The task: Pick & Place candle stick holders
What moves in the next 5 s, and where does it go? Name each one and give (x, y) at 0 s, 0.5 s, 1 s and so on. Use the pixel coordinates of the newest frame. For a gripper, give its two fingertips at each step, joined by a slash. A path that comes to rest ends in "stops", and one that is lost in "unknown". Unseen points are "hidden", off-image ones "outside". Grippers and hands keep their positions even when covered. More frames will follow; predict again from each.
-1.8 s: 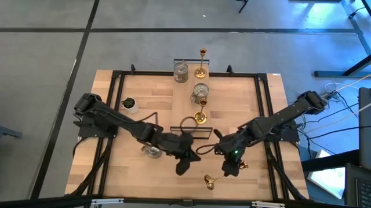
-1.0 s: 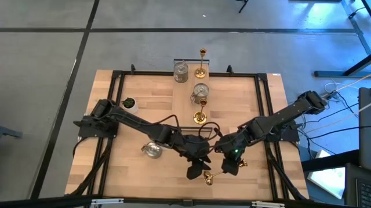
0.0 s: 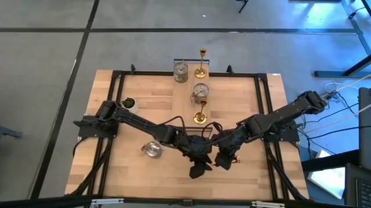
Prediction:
gold candlestick holder: (217, 165) (216, 164) (212, 162) (213, 162) (213, 162) (212, 161) (211, 158) (210, 156) (198, 128) (195, 110) (195, 94)
robot's left gripper: (212, 163)/(211, 169) (211, 164)/(211, 170) (209, 164)/(209, 169) (209, 166)/(209, 169) (208, 168)/(208, 168) (205, 175)/(205, 175) (205, 176)/(205, 176) (204, 165)/(204, 165) (196, 138)/(196, 138) (192, 110)/(192, 110) (193, 92)/(193, 93)
robot's right gripper: (215, 166)/(216, 165) (214, 165)/(215, 164) (211, 164)/(211, 163) (213, 165)/(214, 164) (213, 166)/(213, 165) (210, 163)/(210, 159) (213, 150)/(213, 144) (232, 131)/(231, 124) (242, 146)/(239, 136) (249, 149)/(247, 139) (250, 148)/(249, 140)

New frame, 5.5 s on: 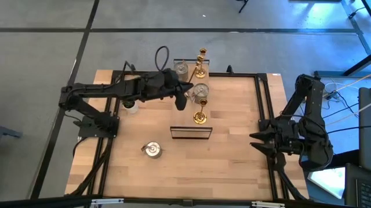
gold candlestick holder: (194, 78) (182, 80) (170, 82) (168, 80) (171, 81) (176, 81) (179, 88) (181, 87) (182, 89) stops
robot's left gripper: (193, 84)/(193, 85) (182, 87)/(182, 87) (174, 88)/(174, 88) (172, 85)/(173, 85) (175, 86)/(175, 87) (181, 85)/(181, 85) (185, 92)/(185, 92) (185, 91)/(185, 91) (187, 92)/(187, 92) stops
robot's right gripper: (251, 143)/(250, 135) (250, 136)/(250, 129) (252, 120)/(253, 116) (250, 121)/(252, 114) (245, 125)/(248, 117) (247, 118)/(250, 111) (242, 115)/(245, 110) (233, 113)/(236, 110) stops

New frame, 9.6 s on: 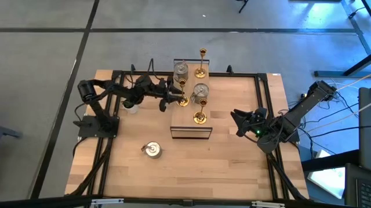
glass jar with metal lid: (153, 150) (153, 150) (153, 150) (153, 150) (153, 150) (153, 150) (156, 151) (164, 153) (171, 156) (176, 158) (179, 160)
robot's left gripper: (185, 94)/(183, 98) (177, 95)/(176, 99) (170, 99)/(170, 102) (169, 115)/(168, 116) (165, 122)/(164, 124) (154, 130)/(156, 131) (145, 143)/(145, 143) (154, 152)/(154, 152) (168, 151)/(168, 151) (175, 149)/(175, 149) (178, 150)/(178, 150)
robot's right gripper: (231, 112)/(234, 110) (231, 112)/(235, 110) (229, 116)/(233, 113) (226, 123)/(229, 120) (226, 124)/(229, 121) (225, 132)/(228, 128) (224, 133)/(226, 128) (222, 135)/(224, 131) (220, 145)/(222, 140) (222, 155)/(224, 149) (222, 156)/(224, 150)

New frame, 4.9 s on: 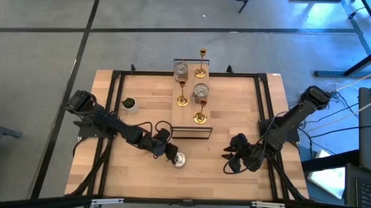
glass jar with metal lid: (179, 160) (179, 160) (179, 160) (179, 161) (179, 161) (185, 162) (190, 164) stops
robot's left gripper: (177, 150)/(177, 150) (177, 141)/(177, 141) (161, 149)/(161, 149) (156, 158)/(156, 158) (169, 158)/(169, 158) (178, 159)/(178, 159) (185, 161)/(185, 161) (186, 160)/(186, 161) (183, 159)/(183, 159) (169, 176)/(169, 178) (171, 170)/(170, 181)
robot's right gripper: (222, 156)/(224, 150) (221, 156)/(224, 150) (218, 150)/(221, 145) (217, 146)/(220, 142) (214, 150)/(218, 146) (213, 151)/(216, 147) (213, 151)/(216, 147) (213, 151)/(216, 147) (213, 151)/(216, 147) (213, 152)/(216, 148) (214, 154)/(217, 150)

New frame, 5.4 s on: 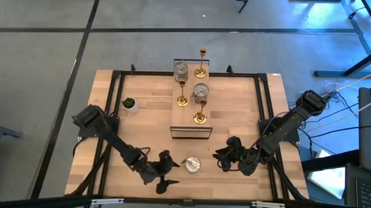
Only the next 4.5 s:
robot's left gripper: (180, 167)/(179, 182) (176, 171)/(175, 186) (175, 175)/(174, 189) (177, 164)/(177, 180) (180, 156)/(180, 172) (182, 154)/(183, 171) (186, 155)/(187, 171) (193, 153)/(193, 169) (195, 154)/(193, 171) (201, 161)/(199, 177)
robot's right gripper: (213, 155)/(216, 151) (213, 156)/(216, 152) (213, 155)/(216, 152) (213, 155)/(216, 152) (213, 154)/(216, 151) (212, 153)/(215, 149) (210, 160)/(213, 157) (204, 161)/(207, 158) (201, 161)/(204, 157) (201, 163)/(203, 160)

